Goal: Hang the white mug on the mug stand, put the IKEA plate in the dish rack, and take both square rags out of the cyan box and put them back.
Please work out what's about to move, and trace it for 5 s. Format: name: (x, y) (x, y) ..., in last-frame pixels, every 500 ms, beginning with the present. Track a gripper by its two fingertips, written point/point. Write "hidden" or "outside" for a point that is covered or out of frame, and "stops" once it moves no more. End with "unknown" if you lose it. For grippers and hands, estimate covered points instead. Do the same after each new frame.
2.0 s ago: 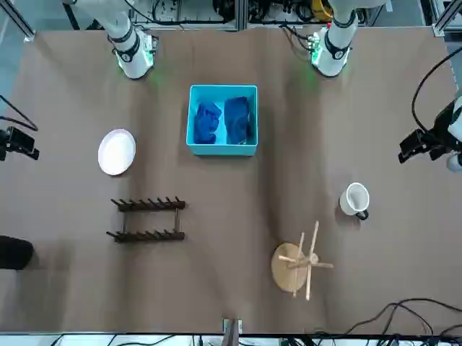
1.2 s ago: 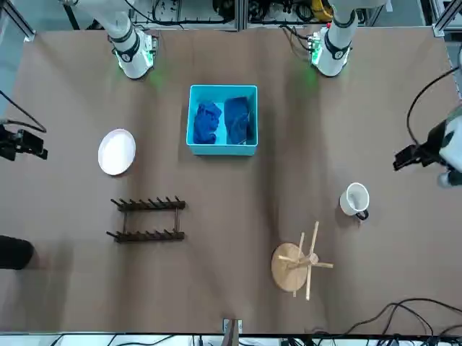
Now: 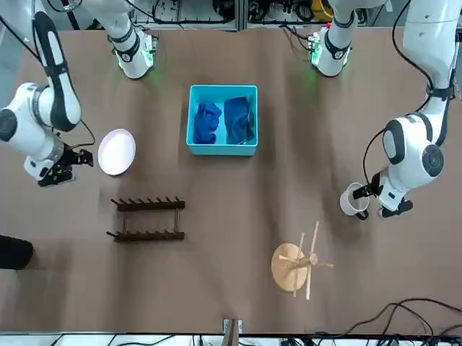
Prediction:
white mug with black handle: (354, 200) (353, 202) (349, 212) (345, 225) (341, 237) (334, 246) (329, 250) (323, 255) (317, 269) (317, 268) (316, 264)
white round plate: (117, 152) (117, 152) (117, 155) (117, 158) (118, 161) (111, 159) (83, 151) (79, 158) (84, 176) (86, 200) (96, 209)
left gripper: (92, 158)/(92, 167) (105, 158)/(104, 167) (107, 158)/(106, 167) (106, 158)/(104, 168) (105, 159)/(103, 168) (95, 157)/(94, 166) (61, 150)/(61, 158) (61, 147)/(61, 155) (78, 161)/(76, 169) (76, 185)/(75, 192) (75, 186)/(73, 193)
right gripper: (353, 192)/(357, 200) (358, 194)/(361, 199) (356, 201)/(358, 206) (352, 210)/(354, 215) (347, 219)/(350, 224) (339, 226)/(341, 231) (334, 229)/(336, 234) (326, 229)/(330, 237) (328, 215)/(329, 230) (331, 184)/(332, 199) (300, 138)/(304, 151)

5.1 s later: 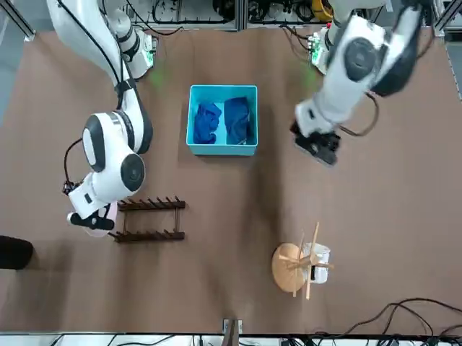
white round plate: (99, 210) (101, 210) (103, 209) (105, 209) (107, 212) (110, 214) stops
dark blue rag: (238, 120) (238, 120) (238, 120) (238, 120) hidden hidden (238, 123) (262, 116) (294, 134) (328, 158) (334, 174)
left gripper: (75, 185)/(73, 192) (81, 188)/(79, 195) (87, 189)/(85, 197) (91, 190)/(89, 198) (94, 192)/(92, 200) (93, 192)/(90, 202) (86, 190)/(82, 201) (92, 182)/(88, 194) (91, 162)/(89, 174) (89, 138)/(89, 151) (93, 129)/(95, 142)
right gripper: (292, 128)/(297, 141) (253, 122)/(264, 133) (224, 119)/(239, 127) (228, 126)/(241, 128) (230, 126)/(239, 128) (233, 126)/(238, 127) (234, 125)/(239, 126) (255, 117)/(260, 119) (288, 136)/(292, 139) (324, 162)/(327, 166) (328, 182)/(331, 185)

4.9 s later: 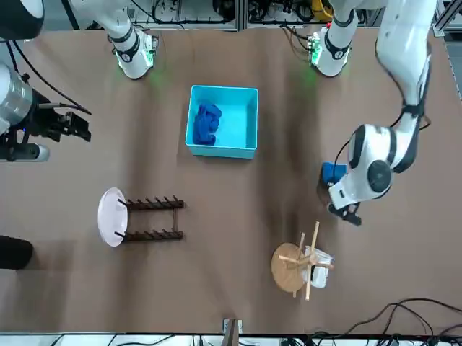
bright blue rag: (206, 124) (206, 124) (206, 124) (206, 125) (206, 125) (204, 127) (199, 132) (193, 136) (169, 146) (142, 162) (133, 168)
dark blue rag: (335, 174) (340, 170) (351, 165) (346, 164) (340, 164) (341, 165) (352, 167) (364, 169) (376, 167) (386, 164) (356, 152)
left gripper: (87, 128)/(90, 141) (129, 130)/(130, 144) (175, 127)/(173, 139) (191, 122)/(188, 132) (207, 117)/(203, 125) (214, 115)/(209, 122) (204, 118)/(200, 124) (195, 121)/(191, 126) (166, 129)/(164, 134) (138, 146)/(136, 151) (125, 153)/(123, 158)
right gripper: (330, 182)/(334, 185) (334, 180)/(337, 184) (346, 177)/(349, 181) (338, 177)/(341, 181) (331, 177)/(334, 181) (333, 179)/(337, 182) (351, 182)/(355, 186) (369, 186)/(373, 189) (383, 181)/(386, 185) (389, 165)/(390, 170) (359, 146)/(361, 152)

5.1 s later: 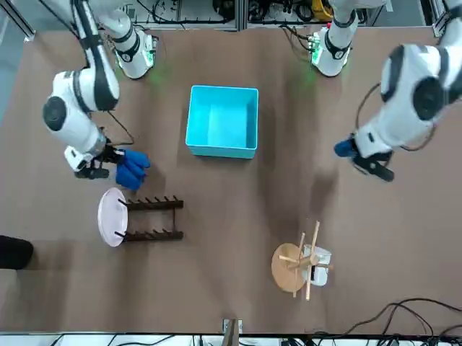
bright blue rag: (132, 169) (106, 170) (103, 171) (117, 171) (136, 170) (110, 168) (105, 164) (102, 145) (137, 134) (173, 124) (208, 113)
dark blue rag: (349, 149) (296, 132) (254, 121) (242, 124) (238, 131) stops
left gripper: (123, 154)/(121, 159) (99, 155)/(97, 160) (106, 156)/(104, 162) (124, 157)/(122, 163) (145, 158)/(142, 163) (113, 159)/(111, 165) (99, 152)/(97, 158) (91, 130)/(90, 136) (132, 118)/(131, 124) (174, 106)/(171, 111) (215, 94)/(212, 99)
right gripper: (351, 142)/(353, 148) (291, 128)/(295, 132) (249, 113)/(254, 116) (236, 117)/(245, 121) (230, 126)/(244, 131) (230, 128)/(248, 133) (280, 137)/(288, 149) (350, 149)/(352, 168) (364, 141)/(365, 160) (379, 133)/(378, 152) (393, 125)/(392, 143)

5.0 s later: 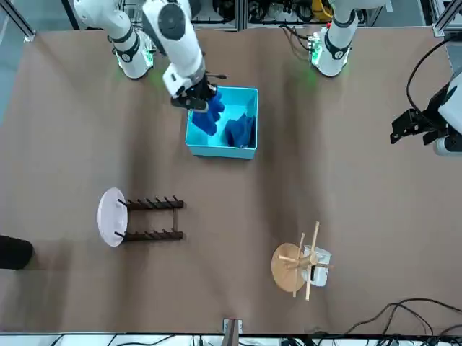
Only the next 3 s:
bright blue rag: (208, 113) (210, 127) stops
left gripper: (215, 94)/(212, 99) (219, 97)/(212, 108) (179, 125)/(175, 138) (138, 148)/(135, 162) (94, 150)/(91, 161) (49, 151)/(46, 160) (22, 152)/(19, 160)

